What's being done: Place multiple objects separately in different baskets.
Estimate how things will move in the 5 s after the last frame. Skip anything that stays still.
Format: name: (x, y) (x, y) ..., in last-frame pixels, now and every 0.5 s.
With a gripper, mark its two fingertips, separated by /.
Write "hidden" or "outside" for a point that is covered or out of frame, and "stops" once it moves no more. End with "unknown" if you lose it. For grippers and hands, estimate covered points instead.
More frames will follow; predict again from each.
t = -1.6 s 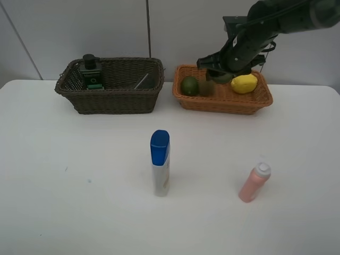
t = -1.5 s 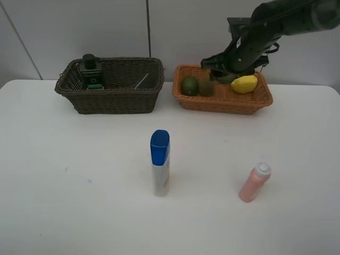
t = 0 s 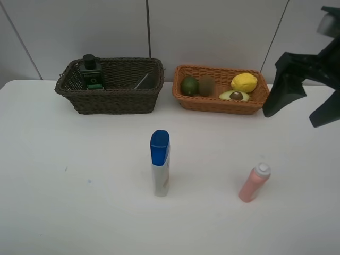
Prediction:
pink bottle with white cap: (255, 182) (255, 182) (255, 182) (255, 182) (259, 186) (260, 188) (261, 188) (262, 189) (259, 170) (245, 111) (220, 63)
black robot gripper: (266, 116)/(314, 126) (257, 136)/(303, 151) (248, 154)/(291, 173) (242, 168)/(282, 185) (249, 178)/(275, 185) (252, 180)/(273, 183) (253, 180)/(273, 183) (253, 181)/(275, 183) (250, 162)/(272, 164) (238, 104)/(260, 106) (215, 55)/(235, 60)

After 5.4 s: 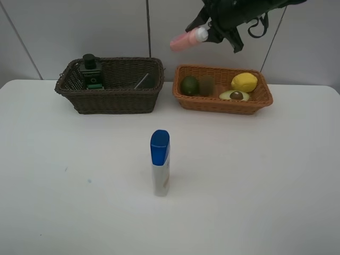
pink bottle with white cap: (189, 39) (157, 35) (144, 56) (141, 81) stops
black robot gripper: (186, 30)/(205, 41) (155, 26)/(170, 37) (141, 43)/(156, 51) (136, 51)/(163, 55) (138, 55)/(170, 59) (139, 58)/(177, 64) (145, 86)/(191, 90) (149, 121)/(202, 125) (144, 135)/(198, 140) (139, 150)/(193, 153) (135, 164)/(186, 164)

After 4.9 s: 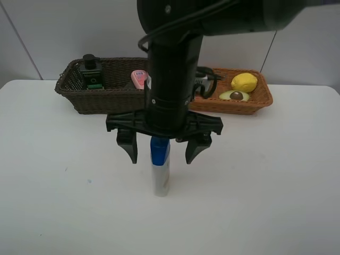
white bottle with blue cap: (160, 163) (158, 164) (156, 166) (154, 125) (139, 60) (140, 64) (137, 73) (125, 87) (114, 91) stops
black robot gripper: (134, 163)/(188, 164) (140, 168)/(177, 168) (145, 172)/(167, 172) (144, 128)/(166, 129) (131, 59)/(154, 59) (133, 63)/(152, 66) (141, 58)/(167, 61) (177, 34)/(223, 33) (262, 49)/(300, 51) (300, 58)/(339, 61) outside

